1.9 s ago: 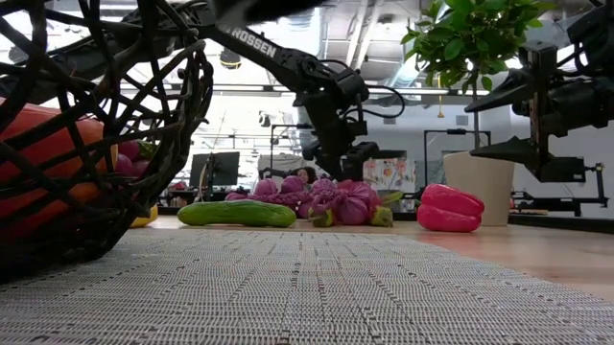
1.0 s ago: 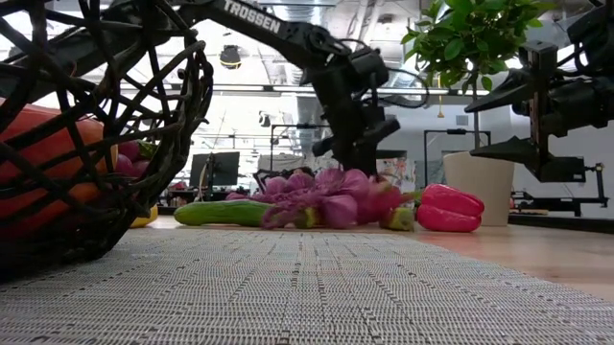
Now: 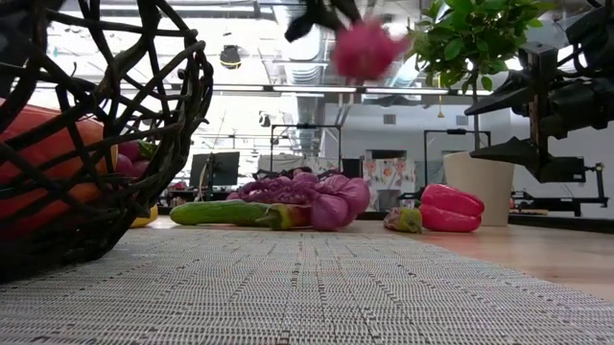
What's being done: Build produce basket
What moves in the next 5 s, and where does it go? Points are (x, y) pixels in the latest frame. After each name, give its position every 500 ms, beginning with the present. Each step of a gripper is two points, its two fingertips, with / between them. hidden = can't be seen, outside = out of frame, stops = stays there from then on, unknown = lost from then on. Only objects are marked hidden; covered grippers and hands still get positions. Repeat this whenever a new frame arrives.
robot's left gripper: (355, 35)/(360, 29) outside outside outside outside outside outside outside outside outside outside

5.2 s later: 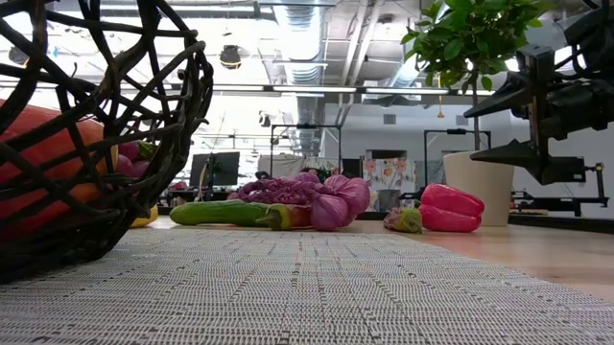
pink dragon fruit: hidden hidden hidden hidden hidden (196, 22) (58, 27) (48, 59) (46, 65) stops
robot's left gripper: outside outside outside outside outside (205, 12)/(211, 9) outside outside outside (259, 76)/(276, 61) (266, 135)/(272, 131)

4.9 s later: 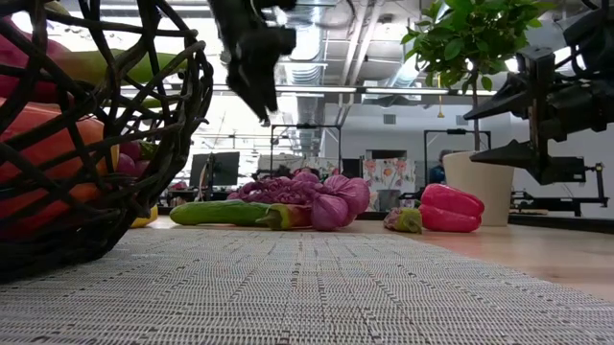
green cucumber: (228, 213) (228, 213) (228, 213) (228, 198) (242, 123) (256, 49) hidden hidden (107, 7) hidden hidden
robot's left gripper: (265, 120)/(273, 114) (251, 189)/(248, 189) (227, 216)/(222, 221) (232, 211)/(232, 213) (267, 141)/(268, 140) (254, 59)/(256, 54) outside outside (21, 27)/(11, 6) outside (176, 82)/(190, 53)
robot's right gripper: (466, 124)/(473, 161) (466, 139)/(476, 173) stops

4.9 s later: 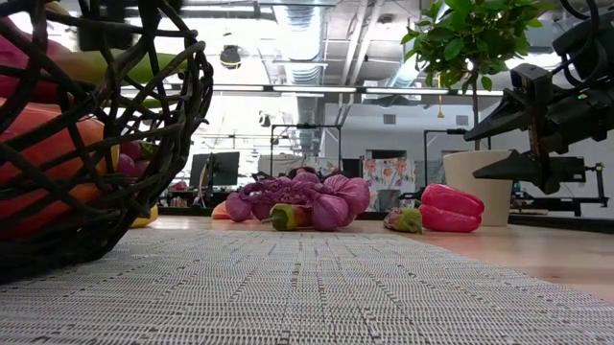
robot's left gripper: (124, 81)/(129, 43) (233, 124)/(255, 116) (228, 159)/(250, 158) (242, 184)/(257, 185) (242, 175)/(257, 177) (311, 147)/(330, 138) (286, 109)/(303, 100) (258, 56)/(275, 47) (209, 23)/(230, 17) (204, 24)/(228, 18) (202, 20)/(225, 14)
robot's right gripper: (467, 143)/(476, 176) (467, 144)/(476, 177) (467, 147)/(478, 180) (466, 147)/(477, 180) (466, 147)/(477, 179) (462, 137)/(473, 170) (416, 111)/(430, 133) (315, 121)/(332, 133) (277, 155)/(291, 155) (270, 142)/(286, 147) (294, 153)/(300, 163)

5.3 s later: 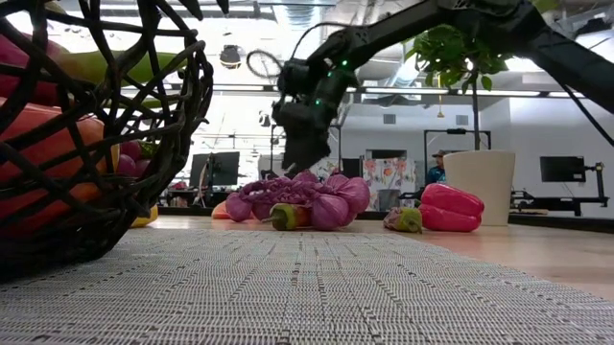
braid of purple onions: (301, 200) (300, 180) (301, 155) (294, 152) (287, 148) (279, 145) (317, 48) (341, 8) (354, 25) (379, 89) (413, 177)
watermelon slice: (246, 209) (246, 209) (246, 209) (234, 209) (222, 208) (210, 208) stops
robot's left gripper: (201, 22)/(224, 16) (201, 26)/(224, 20) (200, 25)/(223, 20) (199, 24)/(222, 20) (198, 24)/(222, 21) (198, 24)/(221, 22) (194, 48)/(215, 49) (217, 147)/(241, 143) (183, 155)/(208, 157) (194, 160)/(219, 159) (192, 161)/(223, 159)
robot's right gripper: (288, 172)/(298, 180) (311, 201)/(317, 202) (302, 151)/(307, 153) (289, 115)/(296, 115) (286, 155)/(291, 152) (274, 132)/(277, 132) (304, 40)/(308, 46) (339, 8)/(340, 19) (337, 15)/(338, 27) (368, 120)/(368, 128) (392, 176)/(391, 183)

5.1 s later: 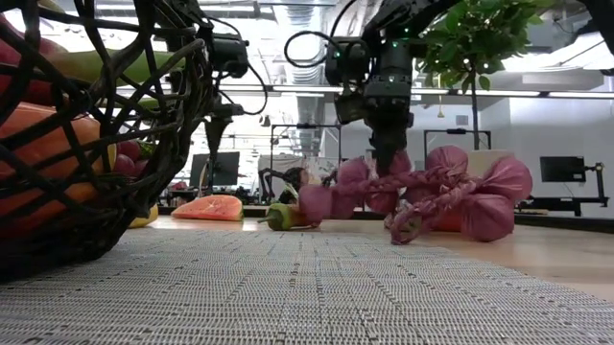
robot's left gripper: (178, 159)/(211, 160) (158, 145)/(183, 147) (157, 139)/(178, 138) (157, 137)/(177, 136) (218, 133)/(219, 133) (261, 142)/(261, 142) (193, 158)/(193, 158) (202, 195)/(202, 195) (229, 222)/(229, 222) (234, 192)/(234, 192) (247, 208)/(247, 208)
robot's right gripper: (386, 173)/(387, 182) (305, 121)/(315, 135) (236, 143)/(251, 152) (233, 165)/(250, 173) (290, 51)/(296, 61) outside outside outside outside outside outside

